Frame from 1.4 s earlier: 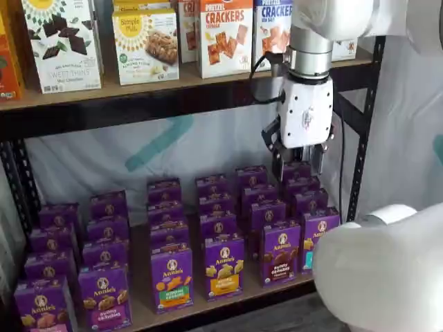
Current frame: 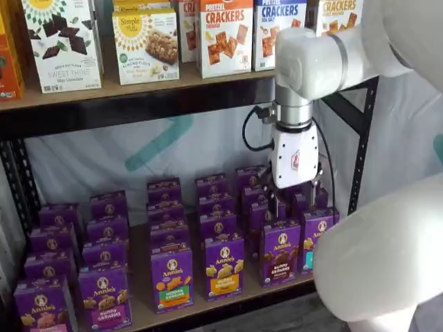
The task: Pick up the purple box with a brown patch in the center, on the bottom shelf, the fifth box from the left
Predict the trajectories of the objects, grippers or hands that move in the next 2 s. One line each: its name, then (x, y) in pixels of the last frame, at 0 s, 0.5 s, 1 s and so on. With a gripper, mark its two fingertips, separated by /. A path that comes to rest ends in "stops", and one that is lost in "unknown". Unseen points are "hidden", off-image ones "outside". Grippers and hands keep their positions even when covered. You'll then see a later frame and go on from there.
robot gripper: (276, 217)/(312, 208) (274, 229)/(307, 221) (272, 235)/(304, 227) (269, 238)/(301, 231) (268, 241)/(299, 234)

